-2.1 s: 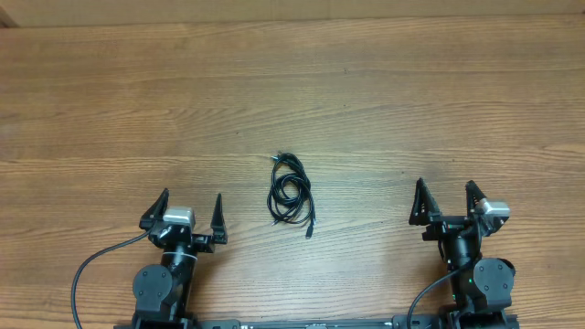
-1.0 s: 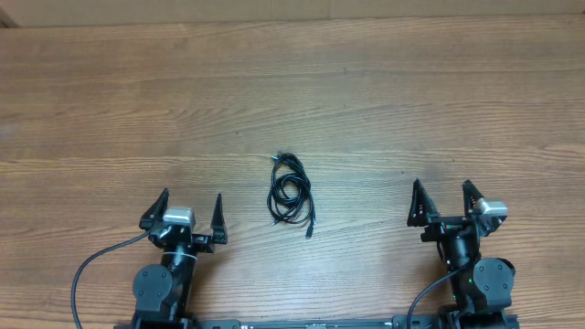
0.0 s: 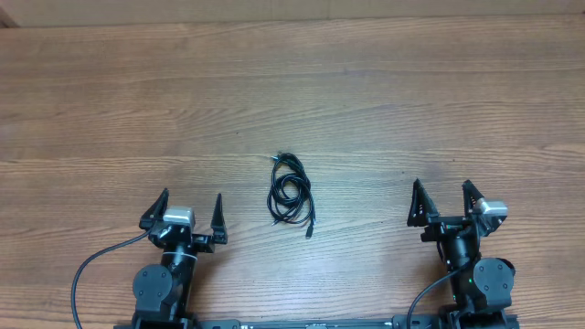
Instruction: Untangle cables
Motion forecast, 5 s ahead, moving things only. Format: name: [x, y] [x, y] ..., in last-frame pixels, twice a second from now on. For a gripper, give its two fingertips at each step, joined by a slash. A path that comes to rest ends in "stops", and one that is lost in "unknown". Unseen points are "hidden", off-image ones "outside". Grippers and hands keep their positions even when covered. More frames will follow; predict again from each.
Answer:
robot's left gripper: [170, 191]/[218, 196] [170, 191]/[218, 196] [169, 191]/[218, 195] [168, 191]/[217, 195] [170, 194]/[218, 199] [176, 186]/[222, 190] [181, 179]/[226, 183] [186, 178]/[230, 183] stops

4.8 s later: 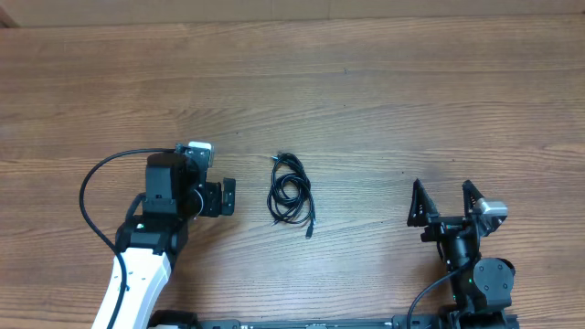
robot's left gripper: [188, 177]/[232, 183] [188, 177]/[232, 183] [189, 174]/[232, 182] [189, 175]/[233, 183] [190, 174]/[234, 185] [228, 168]/[269, 188] [244, 160]/[282, 177] [245, 163]/[283, 178] [246, 160]/[284, 175] [247, 165]/[286, 177] [246, 170]/[287, 182]

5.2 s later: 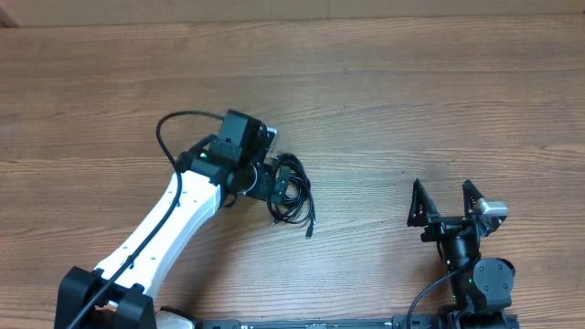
robot's left gripper: [245, 176]/[285, 187] [247, 189]/[287, 197] [251, 187]/[292, 193] [251, 191]/[291, 196] [253, 196]/[292, 200] [253, 195]/[293, 199] [253, 195]/[293, 199] [253, 192]/[293, 196] [253, 193]/[293, 197] [253, 193]/[292, 197] [246, 194]/[286, 198]

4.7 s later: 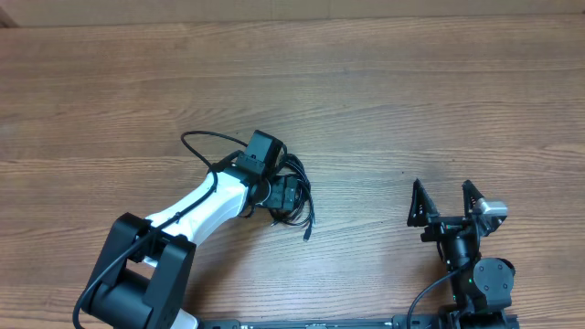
black cable bundle: [291, 193] [282, 196] [271, 196] [272, 193] [282, 161] [308, 152] [322, 148] [336, 145] [347, 145] [354, 153] [352, 159]
robot's left gripper: [250, 193]/[289, 197] [245, 195]/[279, 200] [259, 193]/[260, 193] [261, 189]/[261, 189] [272, 148]/[272, 149] [296, 138]/[296, 138] [305, 133]/[306, 133] [334, 130]/[334, 130] [338, 132]/[338, 132] [348, 139]/[348, 139] [345, 143]/[345, 144]
robot's right gripper: [419, 183]/[463, 183] [419, 183]/[463, 183] [419, 183]/[463, 183] [419, 183]/[463, 183] [418, 182]/[461, 181] [397, 194]/[426, 180] [377, 170]/[399, 159] [365, 158]/[370, 165] [362, 156]/[365, 166] [362, 159]/[364, 165] [364, 162]/[366, 169]

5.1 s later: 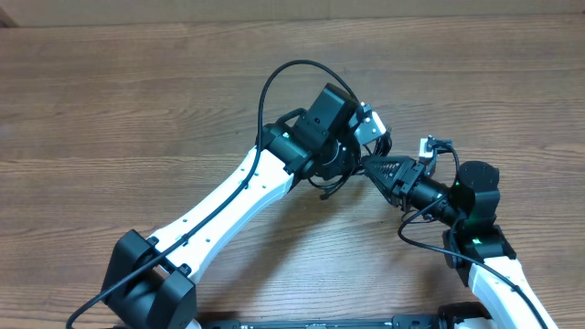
black cable bundle: [352, 160] [353, 166] [354, 170] [356, 170] [357, 170] [358, 164] [354, 151] [339, 133] [331, 133] [335, 147] [342, 156]
robot's left gripper: [345, 145]/[345, 145] [349, 152]/[349, 152] [354, 154]/[354, 154] [357, 154]/[357, 154] [361, 151]/[361, 151] [359, 147]/[359, 147] [349, 138]/[349, 138] [330, 120]/[330, 121] [321, 118]/[321, 118] [330, 137]/[330, 138] [341, 144]/[341, 144]
robot's right gripper: [365, 161]/[367, 168] [369, 162]/[372, 171] [374, 165]/[377, 172] [377, 166]/[379, 170] [380, 168]/[380, 168] [381, 166]/[381, 166] [376, 160]/[376, 160] [363, 166]/[363, 166] [357, 171]/[362, 169] [362, 164]/[373, 169] [365, 161]/[372, 169]

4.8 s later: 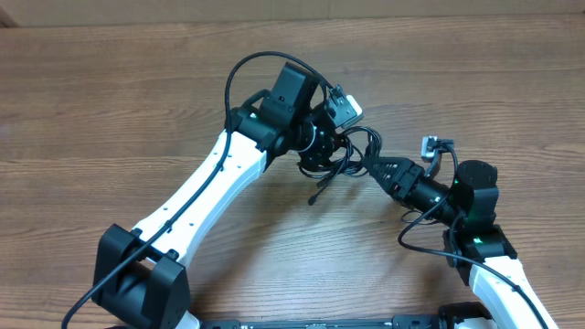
black cable bundle: [340, 154] [344, 159] [348, 164] [351, 168] [353, 173] [356, 178] [356, 179] [350, 165] [346, 157] [344, 155] [340, 161]
robot's left gripper: [338, 141]/[338, 142] [343, 146]/[343, 146] [349, 150]/[349, 150] [358, 156]/[358, 157] [361, 159]/[361, 159] [366, 162]/[366, 162] [367, 162]/[367, 162] [349, 149]/[350, 149] [338, 141]/[338, 141] [333, 136]/[333, 136] [336, 147]/[336, 148]
robot's right gripper: [365, 161]/[373, 169] [365, 160]/[372, 169] [367, 160]/[372, 168] [371, 161]/[375, 167] [372, 161]/[376, 167] [375, 163]/[376, 165] [375, 164]/[375, 164] [375, 163]/[375, 163] [366, 160]/[366, 160] [365, 162]/[370, 167] [365, 161]/[374, 170]

